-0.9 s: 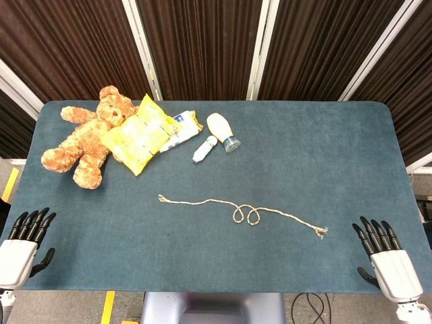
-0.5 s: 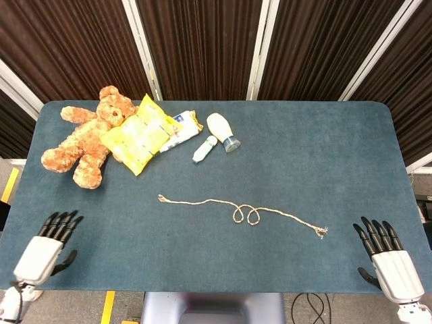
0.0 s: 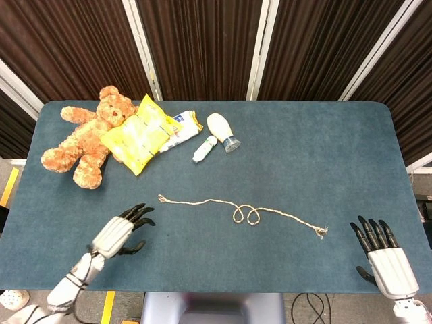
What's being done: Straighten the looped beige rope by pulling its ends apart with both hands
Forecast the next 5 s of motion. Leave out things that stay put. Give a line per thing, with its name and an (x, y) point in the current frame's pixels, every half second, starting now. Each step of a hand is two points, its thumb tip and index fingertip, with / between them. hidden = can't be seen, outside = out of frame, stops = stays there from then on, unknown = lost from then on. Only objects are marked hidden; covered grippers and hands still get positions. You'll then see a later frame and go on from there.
beige rope: (244, 212) (244, 212) (244, 212) (244, 212) (244, 212) (244, 212) (244, 212) (243, 212) (239, 213) (236, 213) (235, 213)
left robot hand: (144, 241)/(155, 225) (154, 216)/(161, 203) (160, 204)/(165, 195) (162, 202)/(165, 196) (161, 202)/(164, 197) (164, 203)/(166, 198) (164, 202)/(166, 197) (159, 204)/(162, 200) (150, 206)/(153, 201) (144, 207)/(146, 202) (144, 206)/(146, 201)
right robot hand: (356, 267)/(350, 223) (356, 265)/(351, 221) (357, 264)/(352, 220) (357, 263)/(352, 219) (358, 263)/(353, 219) (358, 263)/(354, 219) (357, 264)/(353, 220) (346, 257)/(338, 215) (329, 242)/(324, 214) (318, 230)/(314, 214) (317, 231)/(314, 218)

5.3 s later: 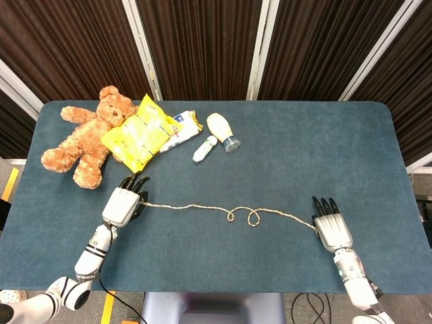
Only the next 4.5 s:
left robot hand: (144, 205)/(146, 200) (142, 204)/(144, 199) (125, 204)/(127, 199) (108, 203)/(110, 199) (104, 204)/(105, 199) (104, 205)/(105, 200) (106, 208)/(107, 203) (107, 210)/(112, 199) (103, 214)/(109, 189) (79, 226)/(80, 193)
right robot hand: (317, 231)/(314, 221) (318, 232)/(316, 221) (337, 224)/(334, 214) (356, 216)/(354, 207) (357, 217)/(355, 208) (355, 219)/(353, 210) (352, 220)/(351, 211) (352, 221)/(348, 208) (358, 230)/(352, 196) (360, 234)/(358, 193)

